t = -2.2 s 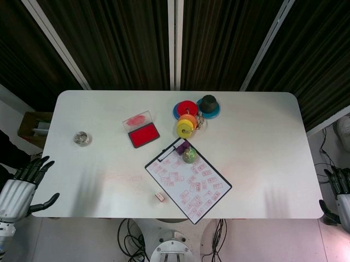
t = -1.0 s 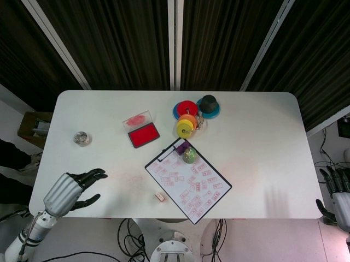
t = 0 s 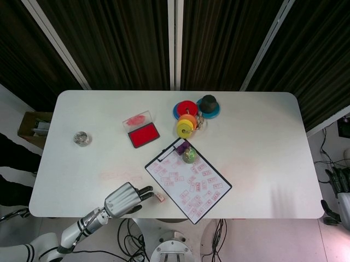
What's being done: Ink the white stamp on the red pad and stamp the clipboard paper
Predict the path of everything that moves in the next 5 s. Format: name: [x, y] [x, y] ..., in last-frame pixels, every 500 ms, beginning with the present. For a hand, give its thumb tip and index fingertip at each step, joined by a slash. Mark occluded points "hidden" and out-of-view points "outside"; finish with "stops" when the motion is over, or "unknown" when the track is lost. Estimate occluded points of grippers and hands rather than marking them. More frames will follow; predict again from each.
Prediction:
small white stamp: [160, 197] [160, 197] [160, 197] [160, 197] [159, 197] [159, 195] [157, 184] [147, 151] [146, 136] [142, 134] [142, 135]
left robot hand: [142, 206]/[154, 194] [151, 204]/[164, 193] [157, 201]/[168, 191] [157, 201]/[167, 192] [158, 200]/[166, 193] [159, 199]/[164, 191] [156, 187]/[159, 180] [146, 155]/[147, 147] [147, 139]/[147, 132] [143, 137]/[142, 130] [143, 138]/[142, 131]

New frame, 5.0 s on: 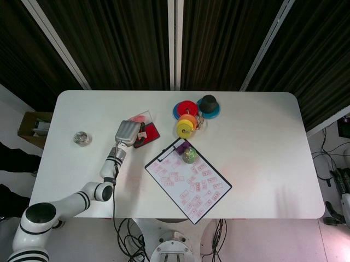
small white stamp: [142, 135] [144, 135] [157, 148] [169, 175] [172, 189] [174, 189] [174, 189] [174, 189] [174, 189] [169, 183] [147, 176]
left robot hand: [143, 138]/[142, 131] [145, 138]/[144, 130] [157, 152]/[157, 144] [169, 178]/[171, 171] [172, 192]/[175, 185] [174, 192]/[177, 186] [174, 192]/[177, 186] [175, 193]/[178, 186] [175, 193]/[178, 186] [169, 186]/[172, 179] [146, 180]/[148, 172]

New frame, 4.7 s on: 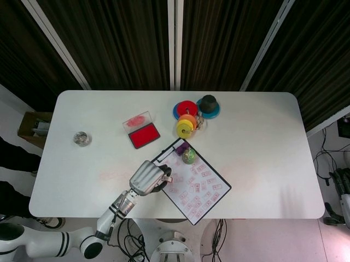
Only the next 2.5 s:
small white stamp: [166, 179] [134, 175] [125, 178] stops
left robot hand: [166, 182]/[168, 175] [133, 179]/[135, 171] [125, 182]/[126, 174] [125, 182]/[126, 175] [123, 181]/[129, 170] [123, 180]/[130, 168]

